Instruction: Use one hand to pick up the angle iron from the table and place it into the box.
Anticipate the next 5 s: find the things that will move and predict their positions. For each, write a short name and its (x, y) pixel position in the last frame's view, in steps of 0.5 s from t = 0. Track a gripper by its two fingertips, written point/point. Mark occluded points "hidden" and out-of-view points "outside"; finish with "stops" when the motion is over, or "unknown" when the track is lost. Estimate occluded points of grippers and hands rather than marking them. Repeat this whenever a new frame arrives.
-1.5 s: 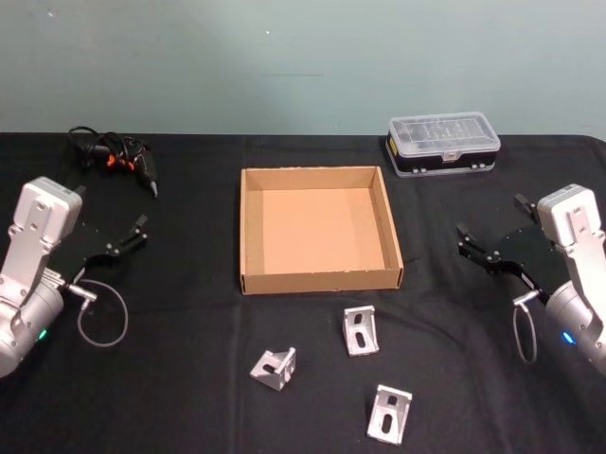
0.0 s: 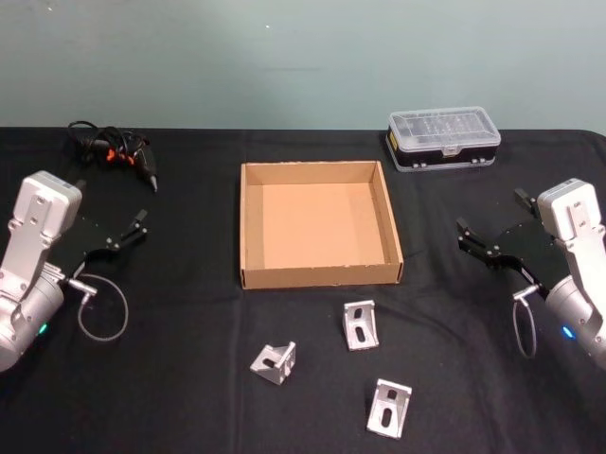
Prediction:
silver slotted angle bracket: (389, 411) (389, 411) (389, 411) (389, 411) (389, 411) (389, 411) (389, 411) (389, 411) (389, 409) (386, 390) (401, 283)
robot's right gripper: (463, 225)/(517, 197) (465, 220)/(520, 191) (482, 209)/(535, 169) (440, 291)/(473, 239) (400, 368)/(419, 308) (388, 408)/(400, 344) (388, 421)/(398, 356) (386, 413)/(392, 370) (389, 396)/(391, 383) (387, 374)/(388, 367) (405, 260)/(408, 254)

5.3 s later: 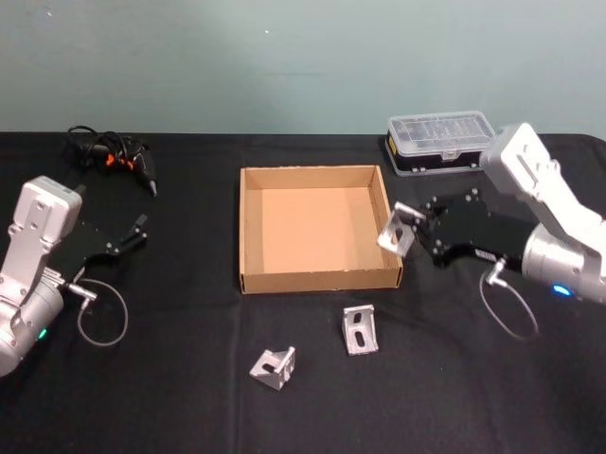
silver slotted angle bracket: (401, 229) (380, 206) (358, 223) (353, 229) (352, 246) stops
robot's right gripper: (406, 209)/(409, 204) (384, 191)/(388, 186) (361, 210)/(364, 205) (355, 218)/(357, 213) (354, 214)/(369, 189) (369, 230)/(399, 181) (371, 277)/(394, 221) (370, 325)/(378, 264) (365, 335)/(367, 276) (360, 346)/(360, 287) (360, 343)/(359, 295)

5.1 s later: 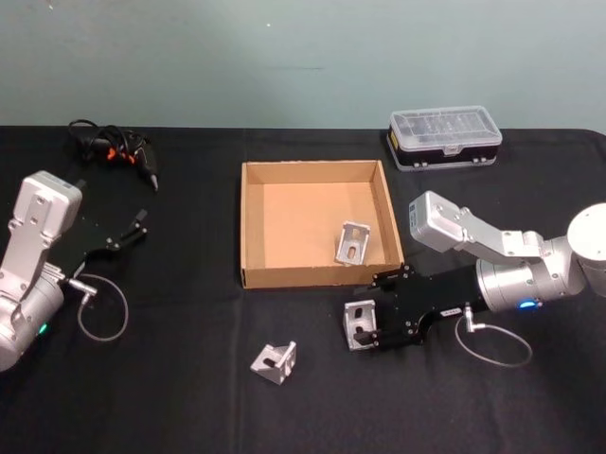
silver slotted angle bracket: (361, 327) (361, 330) (360, 318) (382, 243) (397, 172) (380, 172) (363, 196) (361, 200) (364, 212) stops
robot's right gripper: (360, 340)/(360, 297) (362, 323)/(362, 309) (364, 311)/(365, 305) (384, 233)/(386, 227) (413, 147)/(417, 142) (387, 158)/(391, 154) (370, 184)/(373, 179) (364, 192)/(368, 185) (364, 193)/(382, 165) (372, 195)/(407, 148) (370, 237)/(404, 187)

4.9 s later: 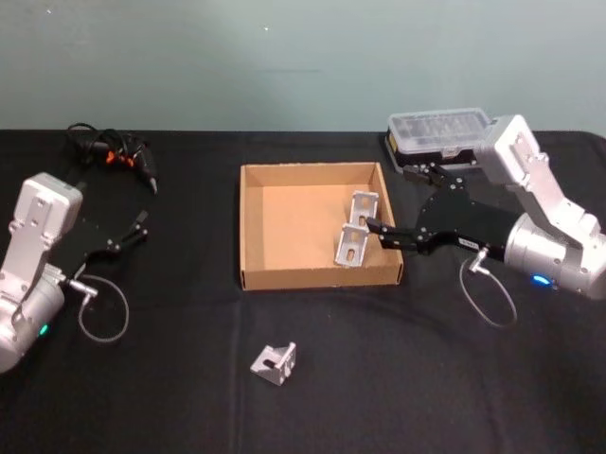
silver slotted angle bracket: (275, 365) (275, 365) (275, 365) (275, 365) (275, 365) (275, 365) (272, 367) (298, 303) (324, 240) (349, 176) (329, 180)
robot's right gripper: (372, 225)/(407, 176) (346, 309)/(373, 254) (308, 367)/(329, 306) (285, 375)/(306, 314) (276, 386)/(295, 325) (271, 390)/(289, 331) (272, 385)/(282, 349) (275, 379)/(283, 349) (299, 292)/(311, 264) (348, 184)/(365, 159) (325, 186)/(341, 164)

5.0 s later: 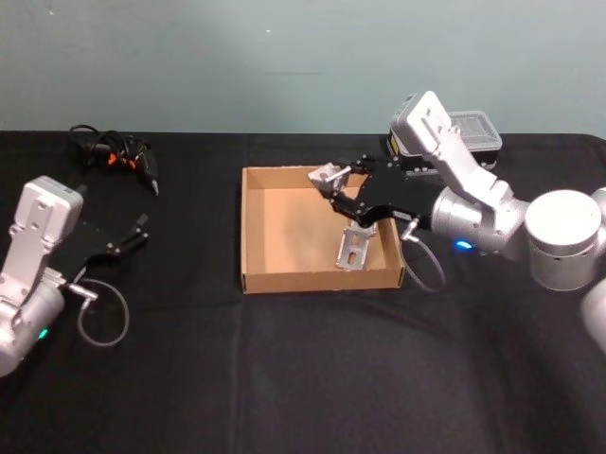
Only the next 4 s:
silver slotted angle bracket: (329, 180) (315, 192) (311, 197) (311, 219) stops
robot's right gripper: (325, 186)/(341, 164) (312, 202)/(327, 181) (307, 206)/(320, 186) (300, 213)/(320, 184) (305, 200)/(339, 159) (359, 186)/(402, 146) (409, 194)/(459, 159) stops

